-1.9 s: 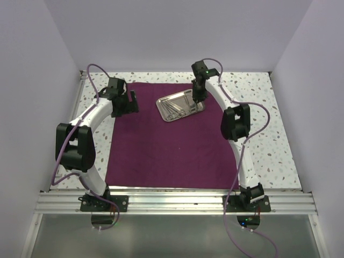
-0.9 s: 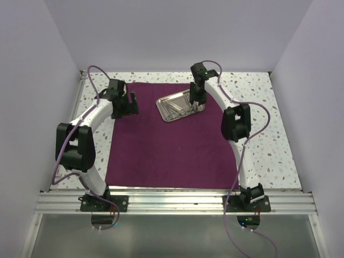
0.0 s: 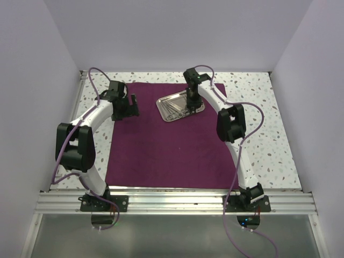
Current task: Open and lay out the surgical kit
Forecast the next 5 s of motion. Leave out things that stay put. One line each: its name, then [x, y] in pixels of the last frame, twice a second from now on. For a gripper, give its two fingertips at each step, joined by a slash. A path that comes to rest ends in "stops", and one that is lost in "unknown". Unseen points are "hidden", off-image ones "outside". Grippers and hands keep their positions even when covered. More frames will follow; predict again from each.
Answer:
thin steel tweezers: [189, 102] [190, 102] hidden hidden [214, 147] stops
steel scalpel handle: [195, 102] [195, 102] [195, 102] [195, 102] [195, 102] [195, 102] [195, 102] [195, 102] [195, 102] [194, 107] [190, 123]
robot's right gripper: [191, 110]/[194, 110] [192, 109]/[192, 109] [197, 101]/[197, 101] [216, 154]/[216, 154] [201, 132]/[215, 132] [194, 105]/[200, 105] [193, 105]/[198, 105] [194, 108]/[197, 108] [195, 108]/[196, 108] [195, 103]/[196, 103] [192, 123]/[194, 123]

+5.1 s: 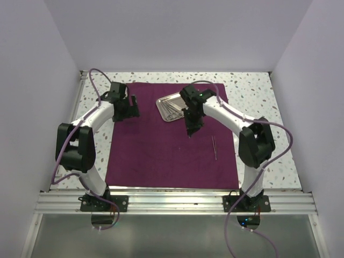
steel scalpel handle: [190, 127] [177, 143] [171, 152] stops
steel scalpel handle: hidden [197, 100] [197, 100] [197, 100] [197, 100] [197, 100] [197, 100] [198, 100] [197, 100] [194, 100] [188, 101]
robot's left gripper: [123, 119]/[138, 116] [125, 123]/[140, 119] [125, 121]/[139, 117] [121, 120]/[136, 116] [118, 122]/[134, 117] [118, 118]/[134, 114] [118, 115]/[134, 111] [118, 116]/[133, 112] [117, 120]/[133, 116] [117, 123]/[133, 119] [118, 124]/[133, 121]
robot's right gripper: [189, 133]/[190, 133] [178, 158]/[180, 158] [166, 149]/[176, 148] [189, 91]/[200, 93] [190, 100]/[199, 101] [191, 101]/[199, 102] [196, 101]/[197, 101] [197, 100]/[197, 100] [197, 98]/[201, 98] [190, 95]/[197, 96] [185, 95]/[187, 95]

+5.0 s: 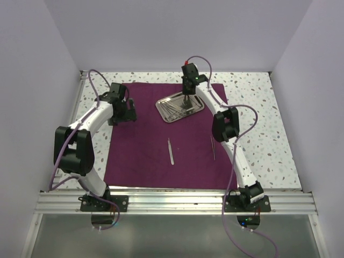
steel scalpel handle: [188, 102] [187, 102] [187, 103] [189, 101] [180, 127] [176, 148] [175, 154] stops
broad steel tweezers: [174, 107] [174, 107] [174, 107] [174, 107] [174, 107] hidden [174, 107] [174, 107] [174, 106] [177, 103] [180, 98]
pointed steel tweezers: [176, 98] [176, 98] [176, 98] [176, 98] [176, 98] [176, 98] [176, 98] [176, 98] [179, 98] [193, 99] [196, 96]
steel scissors: [174, 110] [174, 110] [174, 110] [174, 110] [174, 110] hidden [174, 110] [174, 110] [173, 110] [168, 107] [167, 106]
robot's left gripper: [118, 124]/[134, 121] [115, 125]/[130, 121] [116, 125]/[131, 121] [116, 122]/[131, 118] [117, 119]/[132, 115] [131, 103]/[146, 98] [161, 94]/[175, 90] [164, 99]/[177, 95] [167, 106]/[180, 102] [176, 99]/[176, 99] [177, 90]/[177, 90]
robot's right gripper: [185, 95]/[187, 95] [186, 95]/[186, 95] [186, 95]/[186, 95] [190, 89]/[190, 89] [177, 119]/[177, 119] [167, 137]/[176, 137] [195, 111]/[209, 112] [206, 134]/[221, 134] [209, 136]/[223, 137] [213, 139]/[228, 139] [211, 136]/[226, 136]

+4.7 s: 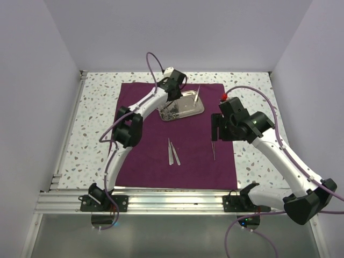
broad steel tweezers: [178, 102] [181, 95] [183, 92] [185, 89] hidden hidden [213, 149] stops
robot's left gripper: [175, 97]/[175, 97] [179, 90]/[179, 90] [186, 92]/[186, 92] [186, 89]/[187, 89] [143, 94]/[156, 86] [142, 99]/[155, 92] [142, 99]/[155, 92] [142, 99]/[154, 92] [138, 101]/[151, 95] [135, 103]/[149, 97] [134, 102]/[148, 96]
robot's right gripper: [213, 137]/[228, 137] [199, 126]/[215, 126] [184, 106]/[198, 108] [184, 100]/[185, 100] [203, 130]/[204, 130] [216, 157]/[217, 157] [213, 153]/[219, 153] [202, 121]/[215, 123] [185, 95]/[196, 96] [192, 95]/[202, 97] [191, 99]/[195, 100]

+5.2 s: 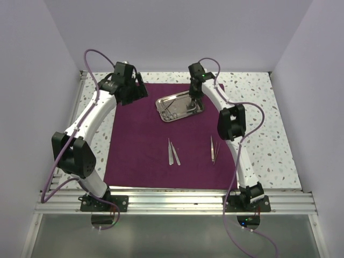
pointed steel tweezers: [193, 99] [204, 108] [216, 145] [216, 152] stops
steel scissors: [167, 107] [167, 107] [167, 107] [167, 107] [167, 107] [169, 108] [169, 107] [164, 105] [150, 112] [136, 144] [137, 148]
robot's left gripper: [132, 101]/[147, 95] [130, 100]/[147, 95] [147, 101]/[163, 101] [160, 97]/[175, 99] [165, 104]/[176, 106] [171, 105]/[173, 105] [170, 104]/[170, 104] [167, 98]/[167, 98] [152, 109]/[152, 109] [136, 140]/[141, 140] [130, 136]/[144, 136]
robot's right gripper: [194, 98]/[194, 98] [203, 110]/[203, 110] [213, 149]/[213, 149] [210, 145]/[222, 147] [213, 148]/[226, 148] [213, 150]/[225, 150] [210, 142]/[222, 142] [208, 138]/[220, 138] [203, 130]/[215, 130] [186, 110]/[197, 110] [163, 108]/[175, 109]

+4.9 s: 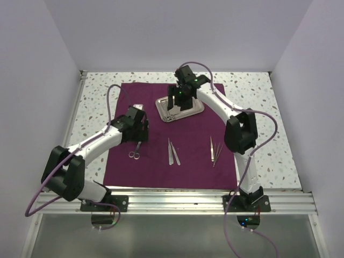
ring-handled steel forceps: [167, 111] [167, 111] [166, 112] [165, 112] [163, 109] [152, 121] [135, 140] [131, 146] stops
robot's left gripper: [130, 138]/[145, 138] [127, 133]/[142, 133] [122, 138]/[137, 138] [120, 139]/[135, 138] [120, 139]/[135, 139] [109, 135]/[125, 133] [105, 129]/[121, 126] [106, 123]/[123, 120] [105, 131]/[121, 128] [105, 135]/[122, 132] [105, 136]/[122, 133]
robot's right gripper: [168, 109]/[180, 110] [163, 110]/[175, 110] [166, 115]/[169, 114] [167, 115]/[169, 114] [166, 108]/[168, 108] [144, 134]/[146, 134] [132, 139]/[134, 139] [129, 134]/[142, 136] [160, 98]/[172, 99] [163, 112]/[174, 110] [168, 111]/[168, 111]

